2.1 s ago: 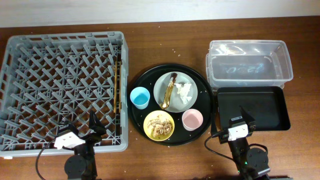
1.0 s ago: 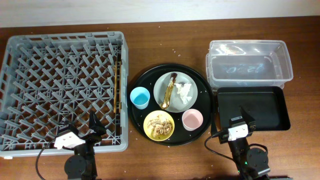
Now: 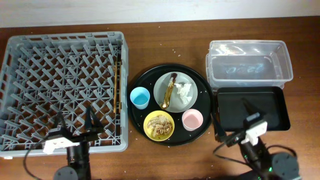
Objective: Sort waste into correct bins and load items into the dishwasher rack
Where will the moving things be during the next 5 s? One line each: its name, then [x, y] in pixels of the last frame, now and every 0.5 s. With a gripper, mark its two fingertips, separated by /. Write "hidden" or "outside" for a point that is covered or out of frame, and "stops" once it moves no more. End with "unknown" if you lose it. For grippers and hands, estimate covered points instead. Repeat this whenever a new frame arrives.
crumpled white napkin: [183, 92] [183, 92] [190, 89] [207, 82] [224, 74] [230, 68] [232, 63] stops
gold snack wrapper: [169, 91] [169, 91] [169, 91] [169, 91] [169, 91] [177, 89] [189, 85] [214, 79] [238, 73] [243, 71] [243, 71]
pink cup: [192, 120] [192, 120] [192, 120] [192, 120] [192, 120] [192, 120] [192, 120] [192, 120] [192, 120] [189, 115] [180, 104]
robot's left gripper: [61, 113]/[87, 105] [70, 83]/[98, 75] [90, 84]/[112, 76] [90, 84]/[112, 76] [90, 84]/[112, 76] [90, 85]/[112, 77] [90, 85]/[113, 77] [90, 85]/[113, 77] [90, 85]/[113, 77] [91, 85]/[114, 77] [100, 79]/[119, 73]
robot's right gripper: [212, 112]/[241, 98] [191, 85]/[214, 73] [175, 91]/[191, 87] [186, 91]/[186, 91] [217, 59]/[233, 62] [166, 88]/[176, 88] [208, 51]/[208, 51] [232, 50]/[245, 59] [176, 110]/[192, 106] [194, 109]/[203, 108] [196, 116]/[196, 116]

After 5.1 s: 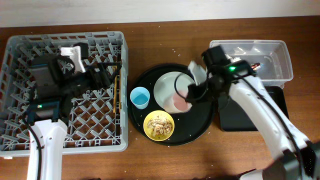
pink cup: [178, 102] [166, 95] [153, 88] [149, 81] [115, 87] [75, 110] [37, 136] [36, 141] stops
blue cup: [140, 98] [140, 98] [140, 98] [140, 98] [140, 98] [140, 98] [140, 98] [140, 98] [145, 97] [150, 90] [151, 82]
robot's left gripper: [106, 67]/[120, 64] [143, 84]/[141, 88] [152, 88]/[150, 92] [151, 82]/[150, 86] [115, 88]/[124, 81] [27, 135]/[36, 118] [31, 147]/[39, 121] [95, 76]/[119, 73] [92, 80]/[118, 75] [125, 69]/[133, 69] [156, 80]/[154, 83]
robot's right gripper: [186, 100]/[186, 100] [162, 81]/[162, 80] [161, 81]/[161, 81] [160, 87]/[164, 78] [176, 83]/[189, 77] [179, 86]/[194, 80] [179, 87]/[195, 81] [174, 86]/[187, 81] [148, 99]/[152, 97] [163, 74]/[163, 74] [158, 75]/[158, 75]

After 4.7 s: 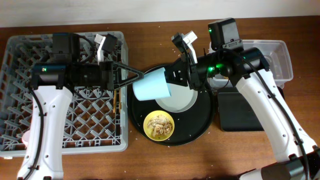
blue cup: [151, 85] [151, 80] [121, 85] [76, 118] [64, 137] [67, 138] stops
yellow bowl: [159, 125] [159, 125] [159, 125] [159, 125] [159, 125] [159, 125] [159, 125] [159, 122] [196, 103] [226, 93] [233, 94]
food scraps: [159, 127] [159, 127] [159, 127] [159, 127] [159, 127] [159, 127] [159, 127] [160, 124] [199, 106] [229, 100] [236, 108]
robot's left gripper: [142, 72]/[143, 75] [157, 81]/[155, 83] [136, 73]/[141, 73] [57, 124]/[72, 111] [60, 146]/[70, 131] [57, 127]/[74, 105] [102, 75]/[129, 75] [80, 80]/[105, 69] stops
robot's right gripper: [159, 79]/[159, 78] [158, 72]/[158, 72] [165, 72]/[169, 61] [171, 86]/[189, 81] [171, 87]/[190, 81] [171, 86]/[189, 80] [174, 125]/[177, 124] [142, 132]/[146, 130] [172, 95]/[172, 95] [238, 89]/[238, 89] [238, 89]/[238, 89]

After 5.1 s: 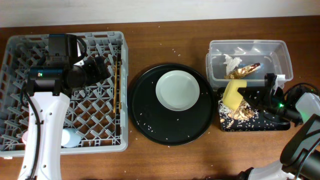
yellow bowl: [234, 94] [205, 104] [170, 116] [177, 121] [182, 125] [182, 125] [182, 125] [182, 125] [182, 125] [180, 126] [145, 107]
robot's left gripper: [80, 80]/[105, 69] [80, 80]/[105, 69] [80, 80]/[105, 69] [80, 81]/[105, 70] [80, 81]/[106, 70] [80, 81]/[106, 70] [80, 81]/[105, 70] [80, 82]/[106, 70] [95, 77]/[119, 67] [168, 116]/[176, 119] [125, 86]/[125, 86]
robot's right gripper: [238, 89]/[238, 89] [233, 93]/[233, 93] [161, 123]/[161, 123] [169, 133]/[178, 126] [176, 97]/[194, 93] [174, 95]/[197, 89] [239, 111]/[274, 103] [217, 112]/[244, 109] stops

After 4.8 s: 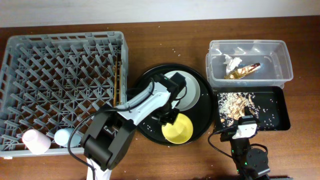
yellow bowl: [178, 129] [97, 76] [97, 69] [105, 78] [107, 81] [107, 81] [107, 81] [107, 81] hidden [107, 81] [107, 81]
grey plate: [178, 91] [178, 91] [178, 91] [178, 91] [174, 91] [170, 92] [131, 76] [87, 74] [82, 89] stops
robot's left gripper: [167, 123]/[167, 123] [75, 70]/[75, 70] [92, 72]/[92, 72] [144, 82]/[160, 81] [168, 97]/[168, 97] [157, 97]/[163, 97] [155, 94]/[155, 94] [44, 77]/[44, 77] [94, 72]/[123, 69] [69, 70]/[102, 68] [78, 117]/[103, 112]

